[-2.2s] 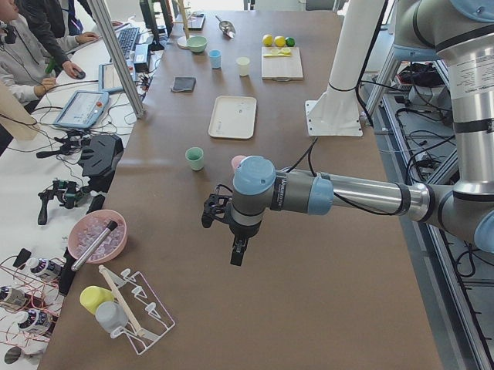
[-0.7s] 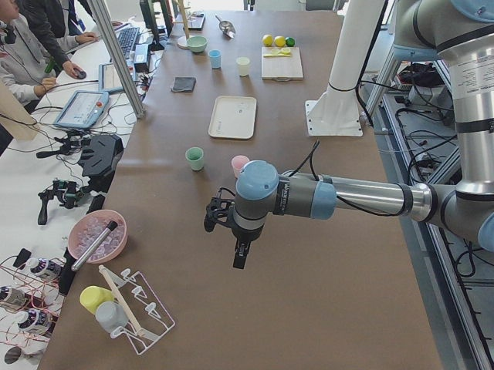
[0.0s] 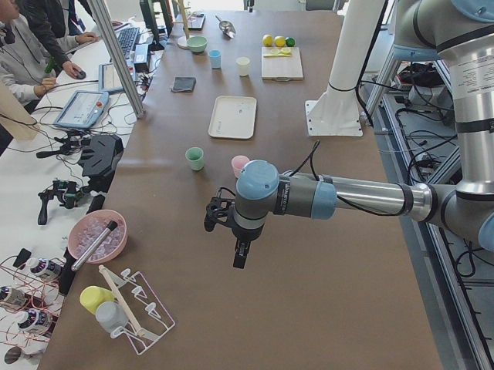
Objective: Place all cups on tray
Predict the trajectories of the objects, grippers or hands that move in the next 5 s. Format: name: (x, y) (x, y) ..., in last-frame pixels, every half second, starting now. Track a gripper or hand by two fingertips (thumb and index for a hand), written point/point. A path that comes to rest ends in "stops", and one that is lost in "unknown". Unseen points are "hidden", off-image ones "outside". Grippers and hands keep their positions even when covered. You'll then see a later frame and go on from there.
pink cup: (241, 167) (241, 167) (241, 167) (241, 167) (241, 167) (241, 167) (241, 167) (241, 167) (241, 167) (240, 160) (237, 139)
pale yellow cup: (243, 66) (243, 66) (243, 66) (243, 66) (243, 66) (242, 66) (242, 72) (242, 80) (243, 85) (245, 88) hidden
robot's left gripper: (238, 263)/(245, 236) (237, 262)/(242, 234) (234, 254)/(237, 227) (233, 241)/(235, 215) (233, 236)/(235, 211) (242, 220)/(241, 197) (249, 199)/(246, 180) (246, 183)/(244, 167) (242, 178)/(240, 164) (241, 178)/(240, 168) (239, 152)/(239, 152)
robot's right gripper: (253, 14)/(250, 9) (248, 33)/(247, 28) (246, 54)/(246, 48) (242, 62)/(243, 56) (243, 65)/(243, 60) (244, 64)/(244, 64) (244, 70)/(244, 69) (244, 77)/(244, 77) (246, 84)/(246, 83) (247, 87)/(247, 86) (248, 90)/(248, 90)

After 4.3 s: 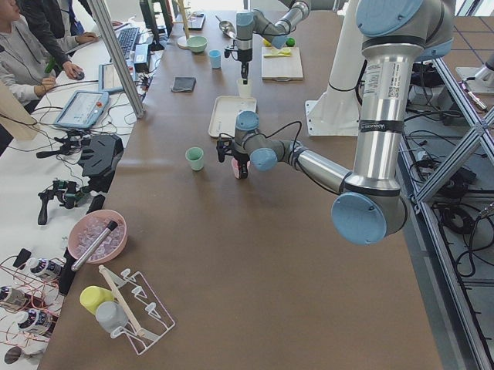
pink cup: (241, 167) (238, 147) (235, 126) (237, 118) (239, 119) (240, 121) (239, 122) (239, 122) hidden hidden hidden
blue cup: (215, 59) (215, 59) (215, 59) (215, 59) (215, 59) (215, 59) (215, 59) (215, 59) (215, 64) (214, 69) (216, 75)
pale yellow cup: (245, 88) hidden hidden hidden hidden hidden hidden hidden hidden (245, 98) (245, 98)
hand of person in black on the right: outside outside (123, 22)/(132, 21) (122, 26)/(129, 26) (122, 27)/(128, 27) (120, 27)/(127, 28) (118, 28)/(124, 30) (117, 29)/(122, 30) outside outside outside
robot's left gripper: (241, 178)/(239, 166) (240, 165)/(240, 164) (236, 132)/(236, 131) (238, 122)/(238, 122) (241, 125)/(241, 124) (241, 127)/(241, 126) (240, 129)/(238, 123) (225, 133)/(222, 119) (214, 136)/(212, 121) (202, 153)/(203, 138) (192, 171)/(195, 156)
robot's right gripper: (246, 86)/(247, 85) (248, 89)/(248, 88) (248, 93)/(248, 93) (244, 93)/(245, 89) (231, 73)/(233, 66) (224, 58)/(224, 50) (219, 51)/(219, 42) (218, 54)/(218, 46) (219, 57)/(220, 50) (217, 61)/(217, 61) (220, 75)/(220, 75)

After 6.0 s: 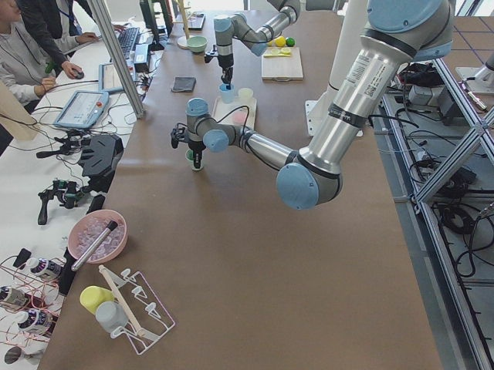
green cup: (194, 159) (197, 140) (207, 129) (219, 120) hidden hidden hidden hidden (221, 119) stops
robot's left gripper: (197, 169)/(198, 160) (197, 145)/(197, 144) (210, 126)/(210, 125) (221, 123)/(221, 123) (222, 126)/(220, 116) (210, 132)/(210, 117) (199, 184)/(206, 166) (206, 235)/(215, 212) (219, 242)/(226, 216) (219, 243)/(226, 217) (221, 246)/(228, 219)
robot's right gripper: (230, 91)/(230, 90) (232, 94)/(232, 93) (228, 92)/(231, 87) (222, 77)/(227, 71) (223, 71)/(228, 65) (223, 52)/(225, 45) (231, 33)/(231, 26) (239, 19)/(238, 12) (244, 12)/(242, 5) (247, 9)/(246, 3) (248, 9)/(247, 3)

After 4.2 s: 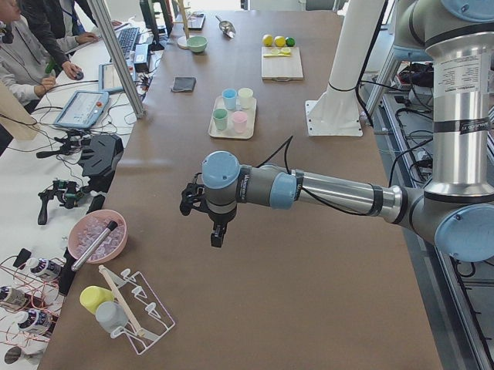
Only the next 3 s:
robot's left gripper: (219, 242)/(226, 216) (219, 243)/(226, 217) (223, 248)/(229, 221) (222, 255)/(227, 228) (218, 258)/(224, 231) stops

